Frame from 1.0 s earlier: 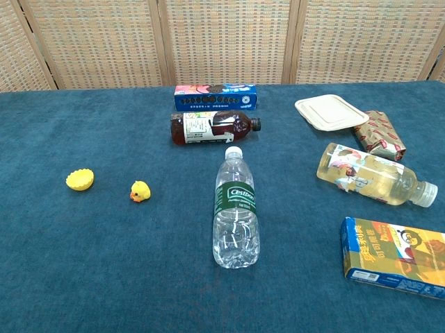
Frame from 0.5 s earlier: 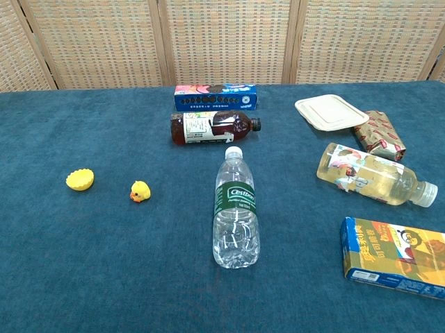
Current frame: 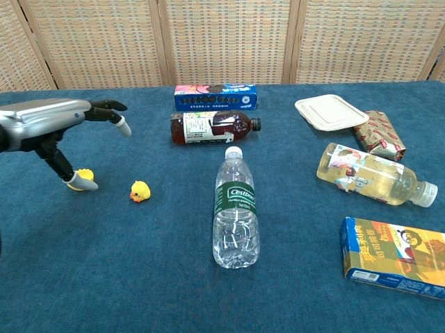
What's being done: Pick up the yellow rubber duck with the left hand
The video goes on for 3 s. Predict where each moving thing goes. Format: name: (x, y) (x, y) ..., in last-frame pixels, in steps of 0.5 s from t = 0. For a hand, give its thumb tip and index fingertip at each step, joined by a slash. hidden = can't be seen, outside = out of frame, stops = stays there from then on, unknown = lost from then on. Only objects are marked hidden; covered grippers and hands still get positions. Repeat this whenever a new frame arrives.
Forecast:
yellow rubber duck: (140, 191) (140, 191) (138, 190) (119, 176) (76, 145) (71, 170) (79, 175)
left robot hand: (96, 187)/(129, 135) (129, 195)/(148, 164) (135, 197)/(148, 179) (120, 183)/(129, 171) (76, 153)/(85, 142) (70, 178)/(81, 166) (73, 182)/(88, 162)

